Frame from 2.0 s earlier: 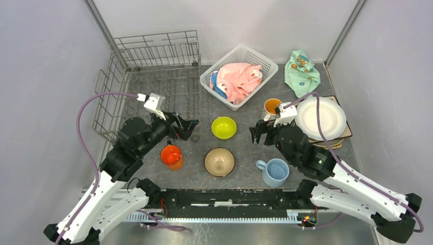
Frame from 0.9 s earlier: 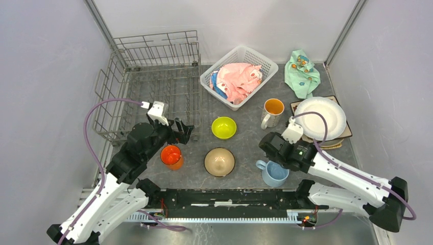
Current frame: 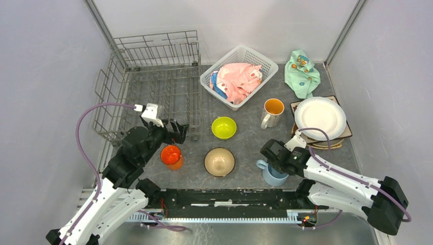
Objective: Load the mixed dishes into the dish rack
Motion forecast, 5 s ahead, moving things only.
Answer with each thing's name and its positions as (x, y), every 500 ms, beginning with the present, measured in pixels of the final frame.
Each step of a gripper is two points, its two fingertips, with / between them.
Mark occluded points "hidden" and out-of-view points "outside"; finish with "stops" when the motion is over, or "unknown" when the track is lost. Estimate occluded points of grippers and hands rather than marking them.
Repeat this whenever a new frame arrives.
light blue mug: (273, 172) (277, 168) (273, 151) (263, 132) (250, 120) (245, 114) (241, 116) (236, 118) (233, 118) (231, 118) (228, 117)
left gripper: (189, 125)/(182, 143) (189, 125)/(182, 143) (192, 125)/(184, 143) (209, 125)/(197, 137) (222, 124)/(212, 130) (225, 127)/(218, 132) (228, 130)/(222, 134) (230, 133)/(225, 137) stops
right gripper: (273, 167)/(280, 171) (277, 164)/(282, 168) (269, 147)/(273, 153) (257, 134)/(261, 139) (243, 125)/(247, 129) (239, 121)/(242, 125) (234, 124)/(238, 128) (229, 127)/(233, 131) (228, 126)/(232, 130) (228, 124)/(232, 128) (228, 122)/(231, 126)

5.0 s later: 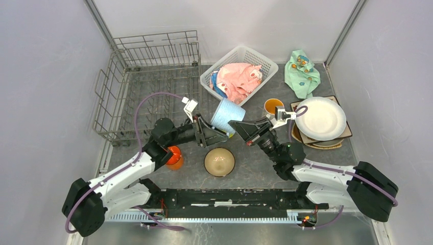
light blue mug: (228, 117) (227, 117) (210, 109) (191, 86) (172, 76) (178, 76) (183, 74) (179, 64) (182, 66) (185, 72) (184, 76)
left gripper: (229, 135)/(226, 139) (228, 135)/(225, 139) (214, 125)/(211, 129) (192, 102)/(191, 105) (170, 88)/(173, 91) (173, 86)/(176, 89) (177, 81)/(179, 84) (174, 72)/(175, 75) (176, 73)/(178, 77) (180, 80)/(181, 84) (180, 84)/(181, 87)
right gripper: (228, 122)/(231, 126) (229, 122)/(232, 127) (239, 121)/(235, 133) (255, 126)/(243, 140) (263, 132)/(247, 144) (265, 133)/(249, 146) (262, 137)/(248, 151) (262, 137)/(247, 150) stops

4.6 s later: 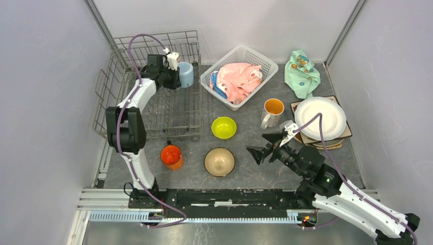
left gripper: (179, 83)/(181, 86) (180, 84)/(181, 88) (180, 86)/(182, 89) (181, 86)/(183, 91) (181, 78)/(185, 88) (177, 61)/(184, 79) (179, 71)/(182, 89) (182, 90)/(180, 106) (185, 107)/(178, 120) stops
right gripper: (261, 135)/(246, 148) (262, 135)/(247, 148) (262, 135)/(247, 148) (262, 135)/(247, 148) (260, 134)/(247, 148) (256, 132)/(249, 151) (259, 125)/(257, 140) (264, 116)/(266, 124) (269, 108)/(273, 110) (265, 104)/(270, 106) (268, 107)/(273, 109)

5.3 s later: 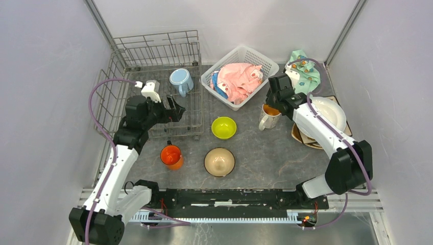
white patterned mug with orange interior: (271, 116) (271, 116) (271, 116) (272, 114) (264, 112) (246, 108) (235, 103) (233, 102) (232, 103) (232, 106) (226, 106)
left gripper: (185, 108)/(179, 121) (185, 109)/(179, 122) (185, 109)/(179, 122) (186, 109)/(179, 122) (192, 108)/(180, 123) (202, 114)/(185, 127) (216, 122)/(198, 135) (229, 125)/(210, 137) (236, 124)/(222, 132) (237, 124)/(231, 128) (230, 122)/(226, 126)
right gripper: (271, 107)/(276, 109) (269, 106)/(274, 108) (270, 108)/(275, 110) (270, 108)/(275, 110) (262, 105)/(265, 109) (246, 103)/(249, 107) (238, 102)/(241, 106) (237, 102)/(240, 106) (237, 103)/(240, 107) (238, 106)/(241, 110) (244, 109)/(242, 116)

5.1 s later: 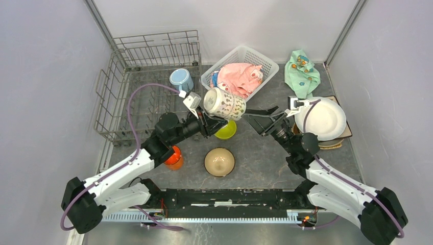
white patterned mug with orange interior: (225, 106) (213, 97) (187, 88) (178, 87) (183, 92) (187, 96) (188, 97) (187, 94) (185, 85) (178, 77) (180, 78)
left gripper: (228, 121)/(224, 125) (213, 112)/(210, 117) (186, 102)/(187, 106) (175, 99)/(177, 103) (180, 102)/(182, 106) (183, 105)/(185, 109) (184, 106)/(185, 110) (183, 103)/(184, 107) (181, 95)/(182, 99) (174, 88)/(177, 91) (176, 89)/(178, 92)
right gripper: (245, 110)/(243, 117) (247, 116)/(243, 122) (254, 117)/(246, 125) (257, 119)/(248, 127) stops

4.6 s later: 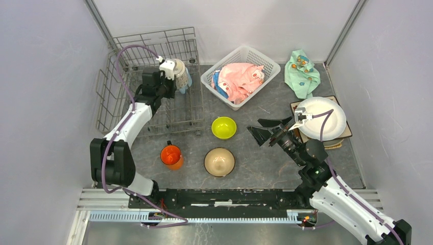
white patterned mug with orange interior: (177, 74) (181, 79) (184, 84) (185, 89) (185, 92) stops
left gripper: (173, 86)/(175, 89) (177, 90)/(179, 94) (180, 94)/(182, 98) (182, 98)/(183, 102) (183, 98)/(184, 103) (183, 92)/(185, 102) (173, 77)/(179, 98) (152, 83)/(162, 104) (153, 105)/(155, 125) (156, 129)/(159, 144) (158, 145)/(163, 153)
right gripper: (257, 120)/(247, 127) (258, 120)/(247, 127) (258, 120)/(247, 128) (259, 121)/(247, 128) (260, 121)/(249, 128) (260, 124)/(249, 130) (258, 131)/(247, 134) (259, 131)/(246, 140) stops

